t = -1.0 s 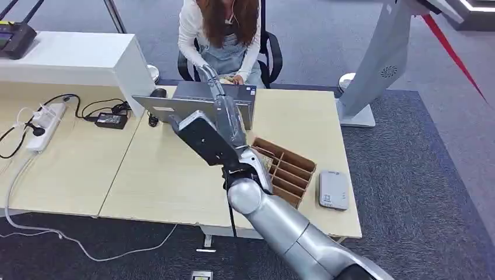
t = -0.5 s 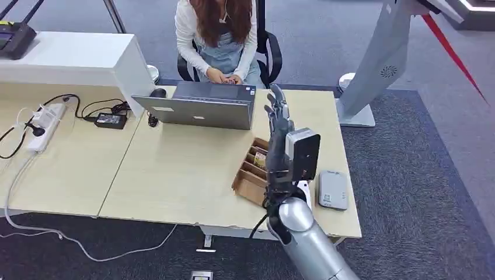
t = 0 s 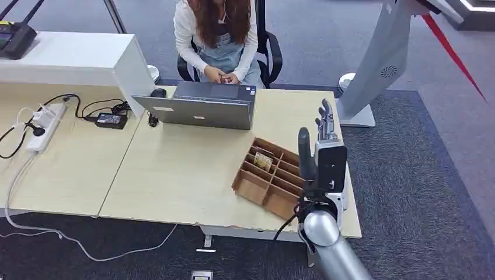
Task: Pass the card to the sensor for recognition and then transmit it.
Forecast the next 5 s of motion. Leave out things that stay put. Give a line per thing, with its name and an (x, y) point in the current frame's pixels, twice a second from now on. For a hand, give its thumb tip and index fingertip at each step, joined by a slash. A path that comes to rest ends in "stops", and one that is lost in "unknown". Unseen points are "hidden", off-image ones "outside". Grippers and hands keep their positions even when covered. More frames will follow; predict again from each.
five-fingered robot hand: (303, 129)/(324, 100) (286, 142)/(328, 111) (274, 163)/(310, 125) (272, 167)/(307, 130) (279, 166)/(318, 133) (281, 164)/(320, 133) (279, 162)/(320, 131) (280, 160)/(321, 128) (282, 158)/(322, 129) (284, 157)/(318, 132) outside

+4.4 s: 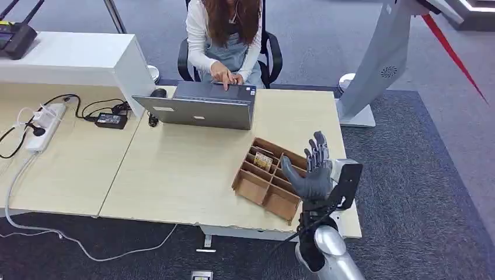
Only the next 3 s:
five-fingered robot hand: (284, 157)/(318, 132) outside outside outside outside outside (37, 236)/(28, 143)
human hand on the left: (230, 80)/(226, 90) (230, 79)/(226, 89) (230, 79)/(226, 89) (230, 79)/(227, 88) (230, 77)/(227, 86) (229, 74)/(233, 77) (230, 73)/(230, 79)

